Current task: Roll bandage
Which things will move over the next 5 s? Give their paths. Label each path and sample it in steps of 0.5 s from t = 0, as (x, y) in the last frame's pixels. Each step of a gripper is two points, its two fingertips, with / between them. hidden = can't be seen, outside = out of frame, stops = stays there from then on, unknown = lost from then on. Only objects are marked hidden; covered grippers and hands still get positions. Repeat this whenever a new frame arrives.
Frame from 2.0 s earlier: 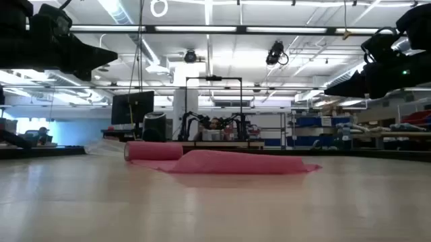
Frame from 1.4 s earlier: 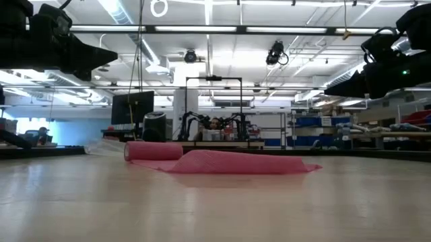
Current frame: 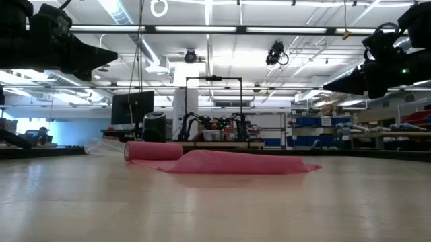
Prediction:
pink bandage roll: (209, 160) (209, 160) (209, 160) (209, 160) (209, 160) (209, 160) (210, 160) (210, 161) (236, 141) (248, 148) (252, 174)
robot's left gripper: (116, 56)/(116, 56) (116, 56)/(116, 56) (116, 56)/(116, 56) (116, 56)/(116, 56) (116, 56)/(116, 56) (116, 41)/(116, 41) (113, 27)/(112, 26) (116, 46)/(116, 46) (117, 67)/(116, 61) (117, 70)/(115, 62) (113, 77)/(112, 69)
robot's right gripper: (323, 88)/(323, 88) (321, 64)/(321, 64) (321, 53)/(321, 53) (315, 29)/(315, 29) (272, 34)/(271, 35) (270, 109)/(269, 114) (287, 163)/(286, 164) (288, 164)/(287, 164) (277, 102)/(276, 102) (340, 69)/(328, 78) (322, 77)/(304, 95)

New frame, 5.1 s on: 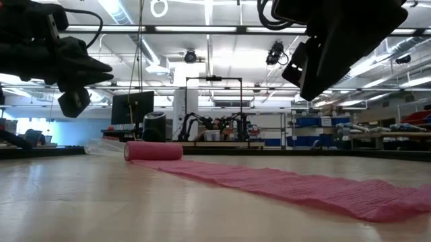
pink bandage roll: (253, 179) (253, 179) (253, 179) (253, 179) (253, 179) (253, 179) (254, 179) (255, 179) (256, 178) (251, 176) (243, 172)
robot's left gripper: (111, 76)/(110, 70) (110, 64)/(110, 64) (108, 131)/(109, 130) (126, 135)/(134, 126) (122, 145)/(133, 133) (132, 150)/(143, 138) (133, 150)/(143, 139) (138, 149)/(148, 138) (145, 153)/(155, 143) (150, 156)/(160, 149) (164, 139)/(165, 138)
robot's right gripper: (321, 83)/(305, 99) (321, 98)/(305, 111) (308, 111)/(294, 118) (292, 106)/(279, 113) (289, 106)/(277, 112) (286, 107)/(274, 113) (285, 108)/(273, 113) (283, 107)/(272, 112) (276, 102)/(266, 107) (274, 100)/(264, 106) (271, 98)/(261, 103)

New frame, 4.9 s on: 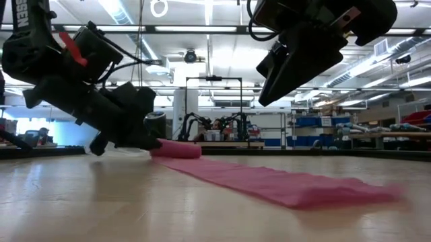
pink bandage roll: (247, 175) (231, 165) (224, 159) (217, 154) (215, 154) (215, 155) (213, 154) (211, 117) (209, 80) (207, 47) (207, 30)
robot's left gripper: (159, 146)/(160, 146) (179, 101)/(180, 101) (176, 110)/(176, 110) (175, 113)/(176, 113) (174, 115)/(175, 116) (174, 117)/(174, 117) (174, 117)/(174, 117) (174, 117)/(175, 117) (178, 112)/(179, 112) (187, 101)/(188, 102) (193, 75)/(193, 75)
robot's right gripper: (271, 98)/(261, 103) (291, 92)/(277, 99) (367, 137)/(339, 143) (339, 166)/(318, 164) (335, 168)/(315, 164) (332, 173)/(314, 169) (317, 182)/(314, 181) (265, 42)/(265, 42) outside outside outside

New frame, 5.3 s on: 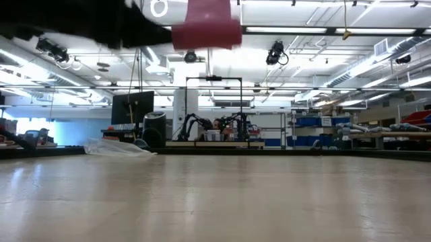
pink bandage roll: (207, 20) (211, 47) (205, 56) (186, 38) (182, 22) (182, 17) hidden hidden hidden (172, 15) (182, 5)
robot's left gripper: (180, 36)/(180, 36) outside outside outside outside outside outside outside (137, 29)/(137, 29) (151, 44)/(151, 44) (158, 6)/(158, 6)
robot's right gripper: outside (222, 17)/(224, 16) (246, 42)/(245, 46) (230, 31)/(228, 39) (208, 30)/(208, 46) (191, 48)/(193, 60) (186, 59)/(186, 59) outside outside outside outside

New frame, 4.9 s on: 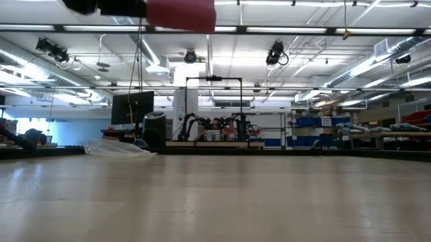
pink bandage roll: (181, 7) (185, 0) (187, 17) (187, 15) (189, 11) (189, 7) (177, 1) (181, 3) (189, 7) (193, 5) (194, 3)
robot's left gripper: (158, 14)/(158, 14) outside outside outside outside outside outside (153, 14)/(153, 14) (165, 19)/(165, 19) (166, 5)/(166, 5) outside
robot's right gripper: outside outside outside/(204, 5) (221, 7)/(221, 24) (203, 10)/(204, 29) (194, 27)/(195, 31) (197, 4)/(197, 4) outside outside outside outside

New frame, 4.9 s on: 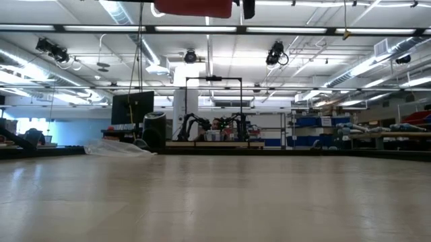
pink bandage roll: (194, 1) (196, 8) (198, 14) (199, 15) (200, 13) (199, 15) (199, 12) (201, 9) (200, 23) (199, 37) (199, 46)
robot's left gripper: outside outside (170, 12)/(170, 13) (172, 10)/(171, 12) (173, 8)/(172, 9) (170, 16)/(170, 17) (171, 5)/(170, 6) outside outside (172, 4)/(172, 5) (180, 51)/(179, 53)
robot's right gripper: outside outside outside/(201, 3) outside/(194, 4) outside/(196, 0) outside outside (200, 7)/(200, 8) (204, 1)/(203, 10) (228, 3)/(228, 12) (192, 24)/(193, 25)

